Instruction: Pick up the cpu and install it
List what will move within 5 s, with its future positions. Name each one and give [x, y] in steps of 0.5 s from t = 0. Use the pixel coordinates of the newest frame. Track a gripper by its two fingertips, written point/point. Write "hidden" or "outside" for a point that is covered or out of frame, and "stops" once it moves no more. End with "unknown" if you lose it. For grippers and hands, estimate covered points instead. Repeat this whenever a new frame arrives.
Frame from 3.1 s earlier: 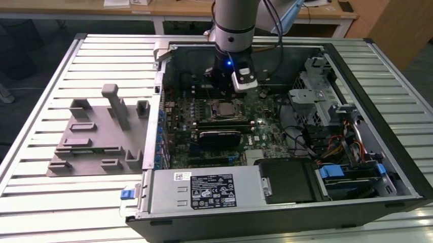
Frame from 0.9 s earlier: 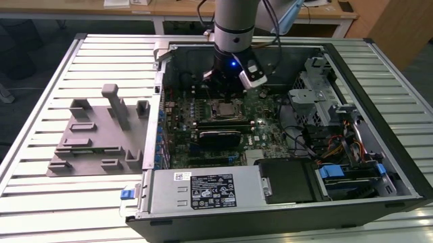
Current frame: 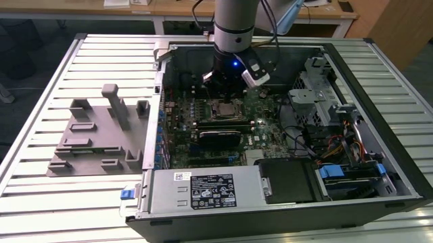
gripper: [226, 104]/[226, 104] [226, 104]/[225, 104] [226, 104]/[225, 104] [225, 105]/[225, 105] [225, 106]/[225, 106] [222, 106]/[222, 106] [220, 107]/[219, 107] [217, 107]/[217, 107] stops

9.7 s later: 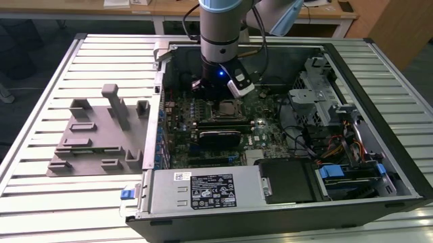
gripper: [216, 110]/[216, 110] [217, 110]/[217, 110] [218, 110]/[218, 110] [218, 110]/[218, 110] [219, 109]/[218, 109] [219, 108]/[219, 108] [219, 106]/[219, 106] [219, 105]/[219, 105] [221, 105]/[221, 105] [226, 105]/[226, 105] [228, 105]/[227, 105]

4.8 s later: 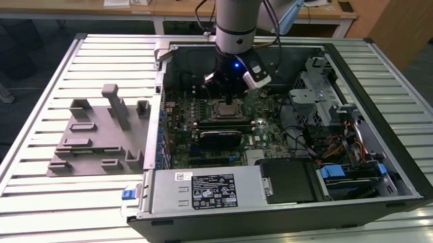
gripper: [228, 105]/[227, 105] [228, 103]/[228, 103] [229, 99]/[228, 99] [229, 98]/[228, 98] [229, 98]/[228, 98] [229, 98]/[228, 98] [227, 98]/[227, 98] [222, 98]/[222, 98] [215, 98]/[215, 98] [210, 98]/[210, 98] [206, 98]/[206, 98]

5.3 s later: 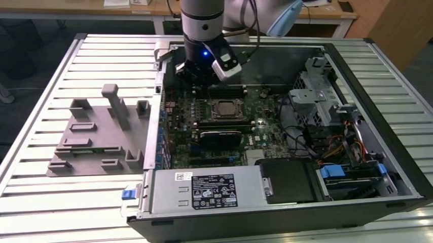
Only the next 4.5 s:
metal CPU socket lever: [208, 95] [208, 95] [208, 95] [208, 95] [209, 94] [210, 93] [216, 93] [223, 95] stops
gripper: [205, 97]/[205, 97] [202, 95]/[202, 95] [201, 91]/[201, 91] [201, 88]/[200, 88] [201, 88]/[201, 88] [204, 88]/[204, 88] [209, 89]/[209, 89] [215, 89]/[214, 89] stops

